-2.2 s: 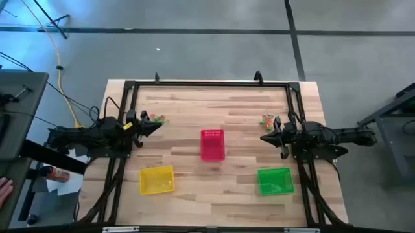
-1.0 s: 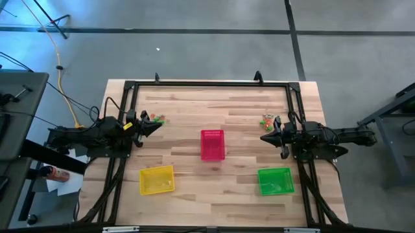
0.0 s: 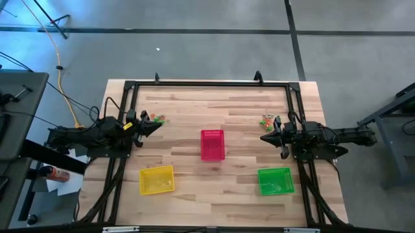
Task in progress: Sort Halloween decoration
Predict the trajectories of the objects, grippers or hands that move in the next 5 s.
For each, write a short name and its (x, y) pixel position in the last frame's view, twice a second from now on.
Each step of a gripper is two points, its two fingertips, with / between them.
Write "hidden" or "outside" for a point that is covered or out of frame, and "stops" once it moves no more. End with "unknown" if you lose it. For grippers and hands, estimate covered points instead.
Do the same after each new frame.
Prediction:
robot's right gripper: (260, 138)/(260, 138) (260, 138)/(260, 138) (260, 138)/(260, 138) (298, 93)/(298, 93) (272, 90)/(272, 90) (263, 113)/(264, 113) (263, 124)/(267, 119) (260, 123)/(263, 119) (261, 126)/(263, 121) (261, 122)/(262, 121) (236, 117)/(236, 117)

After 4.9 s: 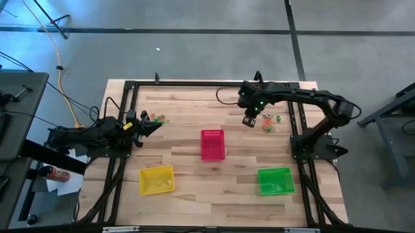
small green Halloween ornament: hidden (228, 116) (222, 118) (221, 118) (221, 121) (218, 132) (213, 144) stops
robot's right gripper: (244, 117)/(244, 117) (227, 115)/(227, 115) (222, 117)/(222, 117) (222, 117)/(222, 117) (222, 120)/(222, 120) (216, 138)/(216, 137) (213, 147)/(213, 145) (212, 147)/(211, 138) (225, 129)/(224, 119) (245, 129)/(249, 122) (239, 122)/(241, 115)

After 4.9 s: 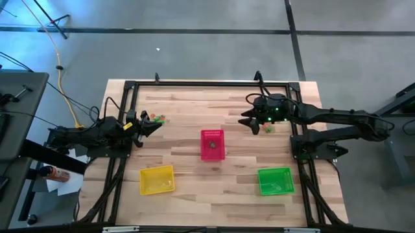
robot's left gripper: (162, 125)/(162, 125) (159, 115)/(159, 115) (163, 104)/(167, 107) (156, 122)/(161, 127) (158, 122)/(162, 128) (160, 125)/(161, 127) (161, 128)/(161, 128) (172, 120)/(172, 120) (164, 123)/(166, 125) (164, 122)/(168, 128) (167, 127)/(167, 127)
robot's right gripper: (238, 121)/(241, 115) (238, 121)/(241, 115) (238, 121)/(241, 115) (238, 121)/(241, 115) (238, 119)/(241, 113) (238, 117)/(242, 111) (238, 116)/(242, 111) (236, 112)/(239, 106) stops

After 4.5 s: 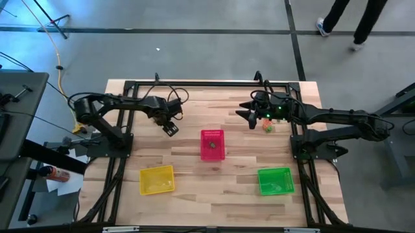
small green Halloween ornament: hidden hidden (177, 120) (191, 104) (196, 103) (209, 127) (214, 142) (212, 146) (211, 151) stops
robot's left gripper: (164, 122)/(168, 128) (167, 127)/(167, 127) (173, 123)/(173, 123) (194, 98)/(194, 99) (198, 105)/(198, 105) (212, 130)/(212, 130) (213, 145)/(213, 146) (213, 145)/(213, 147) (212, 142)/(211, 148) (209, 102)/(210, 109) (192, 88)/(193, 95)
robot's right gripper: (236, 111)/(240, 105) (236, 112)/(240, 106) (236, 111)/(239, 106) (236, 106)/(235, 98) (235, 111)/(234, 103) (235, 111)/(234, 103) (235, 111)/(234, 103) (235, 112)/(234, 103) (235, 109)/(235, 101) (232, 106)/(233, 97) (229, 108)/(230, 99)

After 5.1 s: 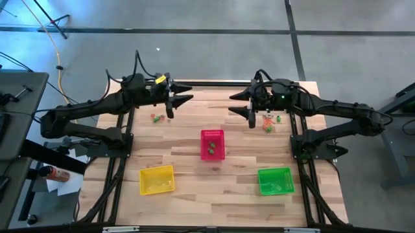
small green Halloween ornament: (269, 128) (269, 128) (269, 128) (269, 128) (269, 128) hidden hidden hidden hidden (228, 108) (222, 121)
robot's right gripper: (229, 108)/(230, 99) (259, 115)/(268, 114) (269, 127)/(277, 130) (269, 127)/(277, 131) (264, 128)/(270, 131) (269, 129)/(274, 131) (270, 129)/(275, 131) (272, 131)/(273, 131) (253, 109)/(254, 109) (231, 106)/(231, 106) (223, 117)/(223, 116)

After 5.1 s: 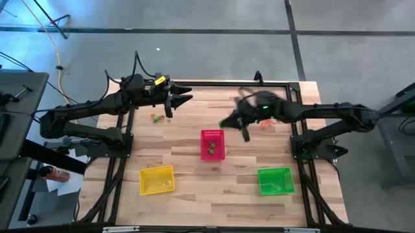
small green Halloween ornament: (220, 124) (217, 130) (214, 137) stops
robot's left gripper: (191, 89)/(192, 95) (191, 88)/(192, 94) (191, 88)/(192, 94) (191, 88)/(192, 94) (191, 90)/(192, 96) (190, 91)/(192, 98) (191, 93)/(192, 100) (159, 105)/(165, 108) (153, 113)/(158, 117) (153, 117)/(157, 121) (154, 120)/(157, 123)
robot's right gripper: (220, 126)/(220, 125) (214, 141)/(214, 140) (215, 138)/(215, 138) (215, 141)/(214, 135) (223, 131)/(222, 122) (230, 112)/(231, 104) stops

